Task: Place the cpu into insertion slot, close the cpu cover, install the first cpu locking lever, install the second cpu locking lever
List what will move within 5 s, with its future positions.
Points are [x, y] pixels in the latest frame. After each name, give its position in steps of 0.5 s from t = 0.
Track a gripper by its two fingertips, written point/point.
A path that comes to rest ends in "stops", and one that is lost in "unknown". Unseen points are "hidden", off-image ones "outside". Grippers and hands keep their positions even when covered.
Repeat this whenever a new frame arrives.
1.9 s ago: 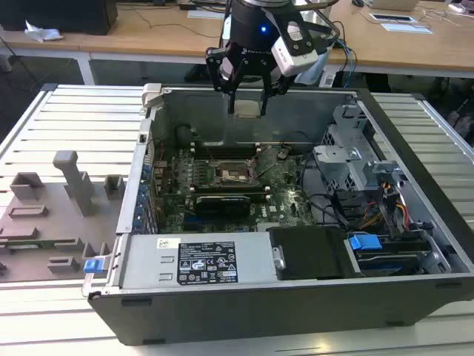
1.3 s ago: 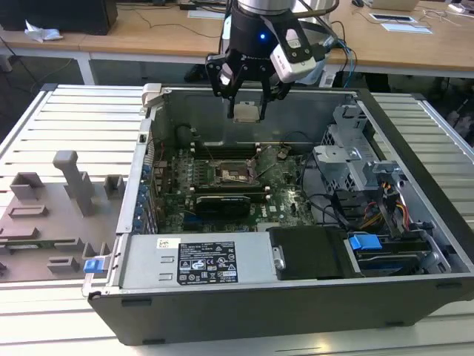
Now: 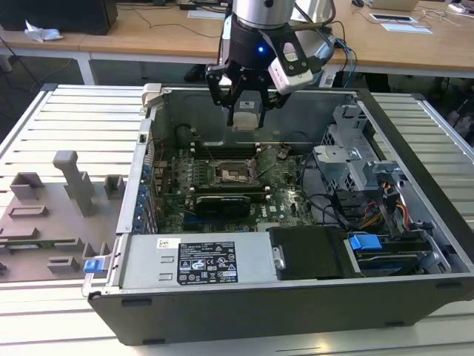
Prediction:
silver square CPU: [245, 122] [245, 124] [244, 125] [244, 128] [244, 129] [244, 131] [244, 132] [244, 133] [244, 135] stops
gripper: [258, 125]/[232, 124] [257, 128]/[232, 127] [257, 129]/[232, 128] [257, 131]/[232, 130] [256, 132]/[232, 131] [256, 134]/[232, 133] [256, 135]/[232, 134] [256, 137]/[231, 136] [256, 138]/[231, 137] [255, 140]/[231, 139] [255, 142]/[231, 141]

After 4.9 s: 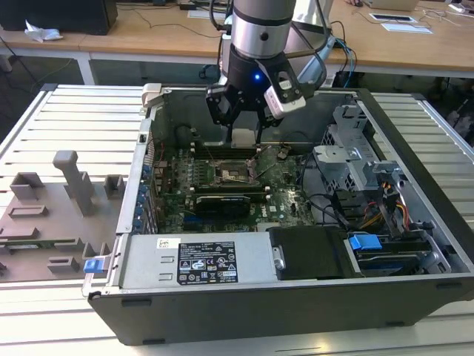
silver square CPU: [243, 138] [243, 139] [243, 140] [243, 142] [243, 143] [243, 144] [243, 146] [242, 147] [242, 148] stops
gripper: [255, 141]/[231, 141] [255, 143]/[231, 142] [255, 144]/[231, 143] [255, 145]/[231, 144] [254, 146]/[231, 145] [254, 147]/[231, 147] [254, 149]/[231, 148] [254, 150]/[230, 149] stops

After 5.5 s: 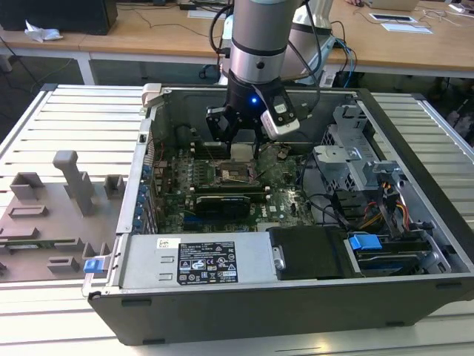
silver square CPU: [241, 152] [241, 153] [240, 154] [239, 155] [236, 156] [235, 158] [234, 159] [234, 161] [234, 162] [233, 164] [233, 166]
gripper: [253, 156]/[230, 155] [253, 157]/[230, 156] [252, 157]/[230, 156] [249, 158]/[227, 158] [246, 159]/[224, 159] [246, 161]/[223, 160] [245, 162]/[223, 162] [245, 164]/[223, 163] [245, 166]/[223, 165] stops

